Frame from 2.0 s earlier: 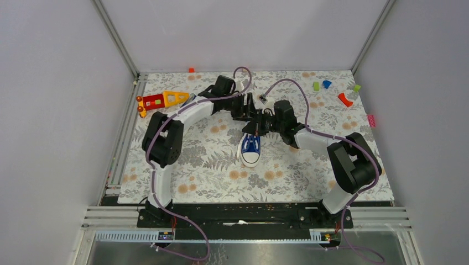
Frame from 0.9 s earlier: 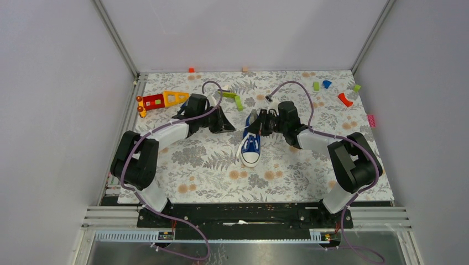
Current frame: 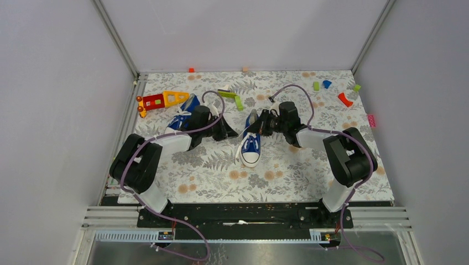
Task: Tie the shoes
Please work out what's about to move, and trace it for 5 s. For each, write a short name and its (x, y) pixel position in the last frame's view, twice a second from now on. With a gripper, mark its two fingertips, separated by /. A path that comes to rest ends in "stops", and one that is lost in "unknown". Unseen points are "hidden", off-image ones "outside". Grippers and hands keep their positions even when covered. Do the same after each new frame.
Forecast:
white shoelace: (243, 143) (244, 143) (245, 142) (244, 141) (245, 140) (245, 140) (247, 139) (248, 138) stops
robot's left gripper: (238, 135)/(238, 135) (245, 137)/(245, 137) (249, 137)/(249, 137) (234, 128)/(234, 128) (235, 132)/(235, 132) (243, 137)/(243, 137) (250, 137)/(250, 137) (253, 133)/(254, 133) (256, 132)/(256, 132) stops

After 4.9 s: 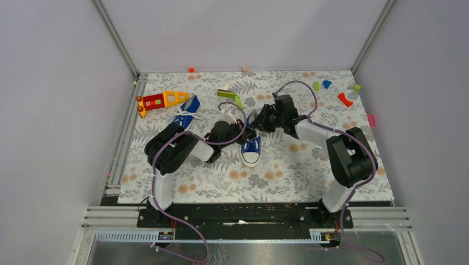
robot's right gripper: (250, 126)/(254, 127) (254, 127)/(263, 129) (261, 129)/(261, 129) (251, 125)/(251, 125) (246, 125)/(251, 126) (264, 126)/(271, 128) (261, 133)/(266, 134) (259, 135)/(263, 136) (257, 134)/(259, 135) (259, 135)/(259, 135) (259, 138)/(259, 138)

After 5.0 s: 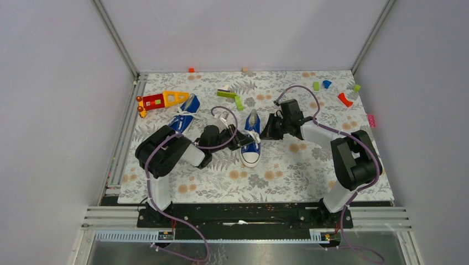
robot's left gripper: (253, 140)/(253, 139) (249, 142)/(255, 141) (254, 140)/(258, 139) (252, 142)/(252, 142) (246, 142)/(246, 142) (241, 144)/(242, 144) (237, 140)/(237, 140) (234, 143)/(235, 143) (233, 141)/(233, 141) (233, 141)/(233, 141) (210, 123)/(230, 120)
robot's right gripper: (259, 137)/(259, 137) (258, 138)/(258, 138) (258, 138)/(258, 138) (259, 137)/(259, 137) (263, 139)/(263, 139) (269, 141)/(269, 141) (275, 141)/(275, 141) (279, 141)/(279, 141) (281, 140)/(281, 140) (281, 141)/(281, 141) (271, 120)/(287, 122)

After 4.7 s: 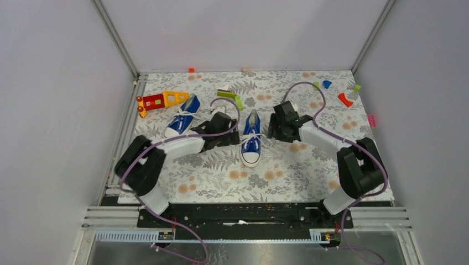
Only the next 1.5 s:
robot's left gripper: (221, 141)/(238, 139) (186, 124)/(206, 119) (155, 126)/(176, 120) (159, 129)/(178, 125)
robot's right gripper: (269, 136)/(281, 139) (287, 126)/(305, 128) (308, 127)/(328, 131) (309, 126)/(329, 128)

